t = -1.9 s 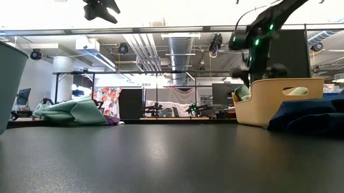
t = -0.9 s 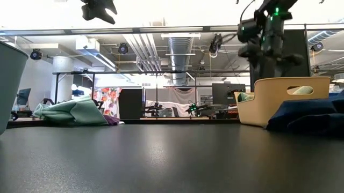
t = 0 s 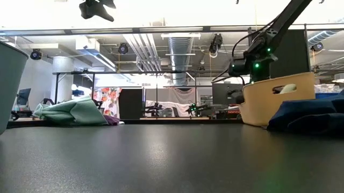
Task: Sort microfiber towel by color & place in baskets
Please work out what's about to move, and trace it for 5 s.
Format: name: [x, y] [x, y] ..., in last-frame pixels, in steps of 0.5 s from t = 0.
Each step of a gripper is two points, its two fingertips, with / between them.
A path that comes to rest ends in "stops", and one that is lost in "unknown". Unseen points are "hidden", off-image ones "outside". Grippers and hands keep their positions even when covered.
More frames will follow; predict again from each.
yellow plastic basket: [278, 101] [285, 102] stops
pale green towel: [273, 103] [281, 104] [281, 104] [281, 104] hidden hidden [281, 104] stops
navy blue towel: [314, 116] [314, 116] [314, 116] [314, 116] [307, 121] [232, 90] [131, 43] [109, 28] hidden hidden hidden
left gripper: [113, 21]/[116, 8] [113, 21]/[115, 11] [125, 9]/[121, 0] outside outside outside [121, 0]/[123, 0] outside outside outside outside
right gripper: [254, 114]/[266, 113] [255, 85]/[269, 86] [257, 31]/[273, 46] [313, 84]/[342, 87] [303, 111]/[317, 112] [231, 78]/[237, 79] [137, 15]/[140, 18] [121, 0]/[124, 1] outside outside outside

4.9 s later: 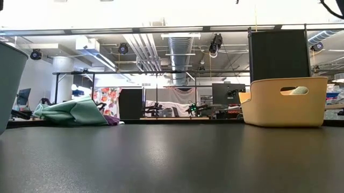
light blue towel: hidden hidden hidden hidden hidden hidden hidden [281, 41] [271, 48] [282, 64] [288, 81]
right gripper: outside outside outside outside outside outside outside outside [255, 0]/[259, 0] [280, 32]/[284, 32] [288, 73]/[293, 73]

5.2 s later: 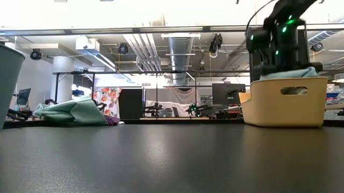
light blue towel: [288, 88] [286, 88] [286, 88] [286, 94] [289, 98] stops
mint green towel: [73, 113] [73, 113] [73, 113] [73, 113] [73, 113] [73, 112] [73, 112] [89, 99] [126, 78] [172, 60] [179, 59]
purple towel: [103, 120] [103, 120] [103, 120] [103, 120] [103, 120] [103, 120] [103, 120] [90, 117] [100, 115] [188, 117] [188, 118]
left gripper: outside outside [119, 46]/[127, 39] [112, 66]/[121, 60] [90, 88]/[101, 87] [74, 96]/[83, 98] [75, 97]/[80, 98] [98, 67]/[100, 67] [135, 24]/[137, 23] [165, 9]/[167, 6] [168, 6]/[169, 3]
right gripper: [285, 90]/[290, 90] [273, 92]/[283, 91] [269, 76]/[284, 76] [271, 85]/[293, 85] [270, 85]/[294, 85] [263, 64]/[285, 66] [253, 47]/[273, 53] [229, 26]/[244, 27] [196, 8]/[203, 6] [170, 13]/[174, 25] [170, 19]/[169, 26]

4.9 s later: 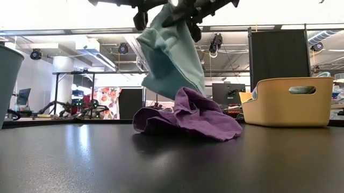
mint green towel: [174, 59] [203, 61] [232, 63] [260, 67] [280, 81] [282, 91] [284, 95] stops
left gripper: [170, 2]/[171, 0] [162, 19]/[163, 15] [153, 37]/[156, 30] [147, 51]/[150, 43] [147, 51]/[150, 44] [148, 51]/[151, 44] [147, 52]/[150, 45] [143, 55]/[145, 48] [140, 57]/[144, 51] [152, 68]/[157, 60] [164, 86]/[172, 78]
right gripper: [163, 18]/[162, 25] [197, 25]/[197, 29] [231, 31]/[232, 34] [260, 43]/[263, 44] [271, 73]/[274, 74] [275, 90]/[280, 90] [265, 100]/[276, 101] [266, 77]/[278, 78] [263, 106]/[274, 105] [260, 76]/[271, 75] [245, 43]/[257, 48]

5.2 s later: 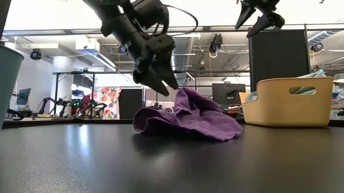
purple towel: [188, 118] [190, 118] [201, 119] [180, 43] hidden [1, 47] [5, 32] hidden hidden hidden hidden
left gripper: [168, 95]/[177, 88] [178, 113]/[185, 105] [182, 118]/[185, 116] outside outside [0, 38]/[0, 36] [0, 42]/[0, 40] [0, 49]/[0, 47] outside outside outside
right gripper: [235, 29]/[247, 37] [231, 32]/[242, 40] [233, 19]/[242, 28] [230, 8]/[235, 17] [236, 15]/[241, 24] [241, 14]/[243, 16] [242, 8]/[243, 9] [243, 6]/[244, 7] [242, 6]/[243, 7] [241, 8]/[242, 9] [240, 9]/[241, 10]

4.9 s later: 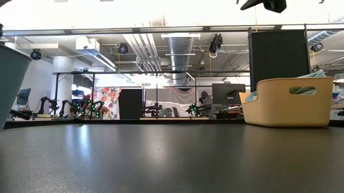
left gripper: outside outside outside outside outside [125, 33]/[128, 21] [132, 50]/[135, 44] [115, 46]/[117, 43] [98, 44]/[98, 37] [90, 42]/[87, 34] [90, 50]/[86, 42]
right gripper: [240, 9]/[241, 10] [241, 10]/[242, 11] [240, 11]/[241, 12] [238, 14]/[240, 15] [204, 20]/[209, 27] [183, 20]/[186, 24] [209, 35]/[211, 38] [222, 33]/[224, 35] [243, 34]/[244, 37] [257, 35]/[258, 39] [266, 33]/[267, 37]

